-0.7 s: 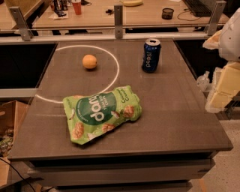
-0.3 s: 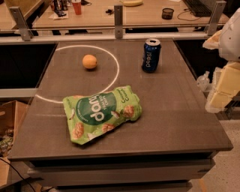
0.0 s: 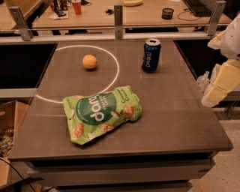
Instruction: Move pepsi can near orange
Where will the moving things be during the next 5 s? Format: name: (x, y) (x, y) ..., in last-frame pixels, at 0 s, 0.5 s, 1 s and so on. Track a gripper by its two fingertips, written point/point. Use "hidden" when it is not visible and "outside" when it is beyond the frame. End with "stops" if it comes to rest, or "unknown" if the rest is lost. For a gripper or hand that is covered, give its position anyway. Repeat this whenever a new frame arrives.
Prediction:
robot gripper: (205, 103)/(209, 45) (200, 93)/(220, 48) (193, 83)/(223, 50) (188, 76)/(217, 47) (184, 72)/(211, 44) (179, 70)/(203, 42) (167, 67)/(191, 42) (156, 66)/(180, 42) (146, 67)/(169, 42) (139, 66)/(160, 43) (138, 62)/(154, 44)

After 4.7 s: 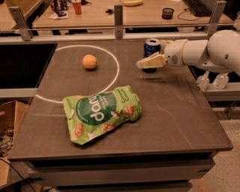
blue pepsi can: (151, 56) (149, 55) (146, 54) (142, 50) (126, 41) (124, 42) (119, 45) (113, 49) (107, 50) (103, 53) (101, 56)
robot gripper: (139, 64)/(157, 44) (137, 61)/(153, 43) (136, 58)/(148, 43) (132, 53)/(143, 40) (116, 44)/(127, 31) (114, 45)/(125, 32) (109, 48)/(120, 35) (103, 51)/(114, 39) (97, 53)/(108, 40) (93, 57)/(103, 43) (91, 60)/(101, 46)

